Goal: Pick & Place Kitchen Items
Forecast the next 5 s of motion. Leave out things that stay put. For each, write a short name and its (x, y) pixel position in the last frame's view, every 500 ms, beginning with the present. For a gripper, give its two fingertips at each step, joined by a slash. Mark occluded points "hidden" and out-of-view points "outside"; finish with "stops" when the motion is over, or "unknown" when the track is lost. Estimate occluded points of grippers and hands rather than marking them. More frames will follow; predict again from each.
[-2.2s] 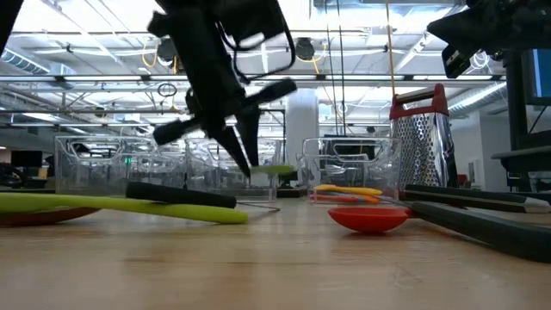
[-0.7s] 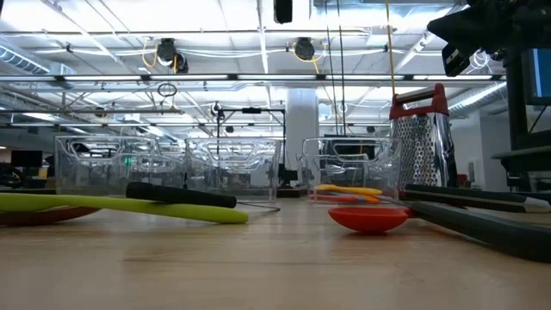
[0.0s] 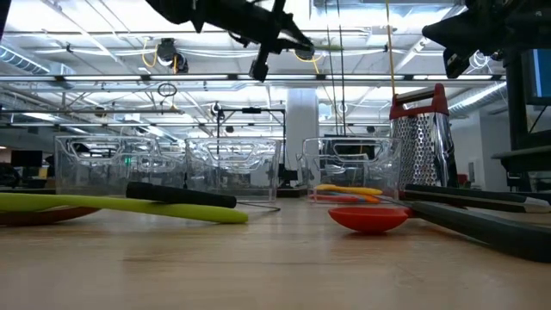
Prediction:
small light green spoon: (325, 47) (322, 50) (321, 48) (324, 36) (328, 31) (328, 39) (329, 47) (330, 60) (338, 93) (334, 84) (331, 126)
robot's left gripper: (310, 46)/(310, 46) (305, 53)/(305, 53) (312, 39)/(312, 39) (320, 24)/(320, 24) (323, 17)/(323, 17) (323, 19)/(323, 19) (322, 23)/(322, 22) (318, 40)/(325, 20) (302, 73)/(314, 52) (299, 59)/(310, 40) (283, 46)/(294, 28)
robot's right gripper: (423, 33)/(423, 33) (403, 32)/(403, 33) (370, 31)/(368, 43) (340, 25)/(338, 51) (326, 31)/(326, 59) (321, 38)/(320, 55) (321, 46)/(321, 49) (324, 73)/(324, 75) (338, 112)/(339, 114) (336, 102)/(338, 103) (338, 142)/(340, 143)

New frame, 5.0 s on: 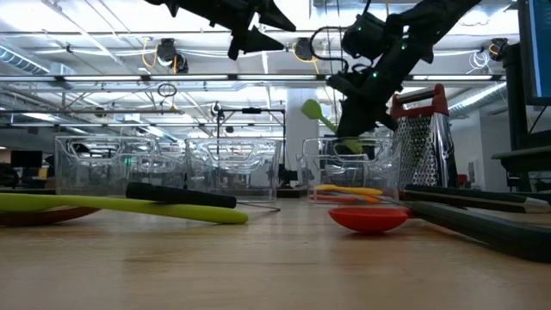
small light green spoon: (331, 126) (335, 152) (340, 159) (345, 166) (347, 186) stops
robot's left gripper: (283, 46)/(294, 28) (281, 49)/(292, 33) (280, 51)/(291, 35) (279, 51)/(290, 37) (281, 53)/(290, 38) (284, 51)/(293, 34) (283, 56)/(292, 36) (288, 45)/(297, 18) (278, 51)/(293, 21) (282, 87)/(304, 57) (260, 145)/(291, 118)
robot's right gripper: (338, 142)/(340, 143) (344, 166)/(345, 167) (355, 172)/(357, 172) (355, 172)/(358, 173) (348, 166)/(354, 169) (342, 126)/(345, 129) (356, 84)/(356, 84) (376, 59)/(376, 59) (398, 59)/(398, 59) (417, 66)/(417, 66) (427, 59)/(427, 59)

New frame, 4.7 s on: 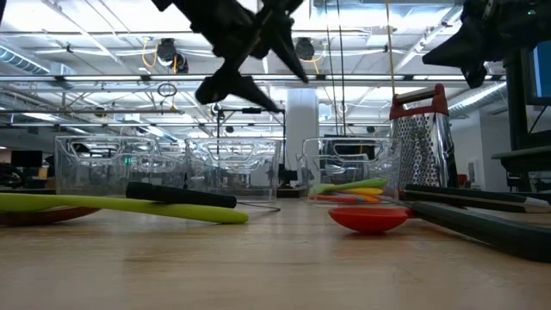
black-handled metal utensil: (194, 196) (194, 196) (194, 196) (194, 196) (194, 196) (196, 182) (199, 164) (222, 116) hidden hidden hidden
robot's left gripper: (278, 112)/(304, 84) (242, 159)/(278, 134) (200, 169)/(240, 150) (194, 201)/(237, 187) (185, 225)/(229, 215) (192, 225)/(208, 222) (208, 191)/(217, 188) (280, 77)/(286, 68) outside outside (336, 8)/outside

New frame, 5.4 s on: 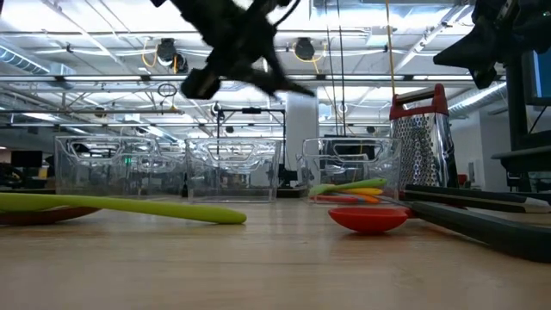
black-handled metal utensil: (277, 84) (197, 86) (142, 103) (127, 125) (128, 140) (129, 156) (131, 174) (132, 179) (133, 184) (133, 189) (133, 189)
robot's left gripper: (279, 94)/(285, 86) (205, 93)/(211, 90) (142, 113)/(148, 114) (116, 132)/(123, 133) (123, 149)/(130, 149) (123, 155)/(130, 155) (124, 178)/(131, 179) (117, 183)/(130, 184) (113, 182)/(137, 184) (139, 150)/(161, 145) (163, 112)/(182, 100)

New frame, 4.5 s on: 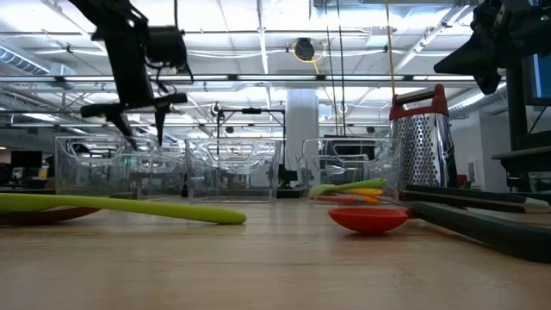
robot's left gripper: (139, 150)/(161, 145) (163, 112)/(182, 100) (216, 43)/(226, 19) (216, 26)/outside (212, 5)/outside (161, 18)/outside (144, 22)/outside (143, 26)/outside (136, 25)/outside stops
robot's right gripper: (435, 70)/(435, 70) (435, 70)/(435, 70) (437, 66)/(437, 66) (437, 65)/(437, 65) (431, 58)/(431, 58) (428, 79)/(428, 79) (469, 91)/(469, 91) (541, 111)/(546, 112) outside outside outside

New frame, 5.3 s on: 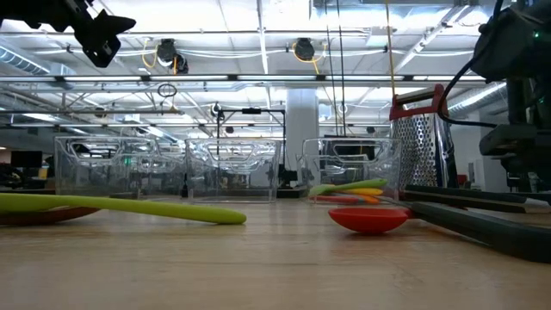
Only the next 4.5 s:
dark-handled kitchen tool: hidden hidden hidden (505, 179) (401, 98) (365, 25) (359, 12) (355, 2) hidden hidden
robot's left gripper: (136, 26)/outside (136, 26)/outside (137, 26)/outside (137, 27)/outside (141, 7)/outside (175, 9)/outside (232, 2)/outside outside (325, 10)/outside (350, 8)/outside
robot's right gripper: outside outside outside (516, 187)/(534, 192) (391, 89)/(399, 101) (357, 19)/(359, 33) outside/(352, 7) outside stops

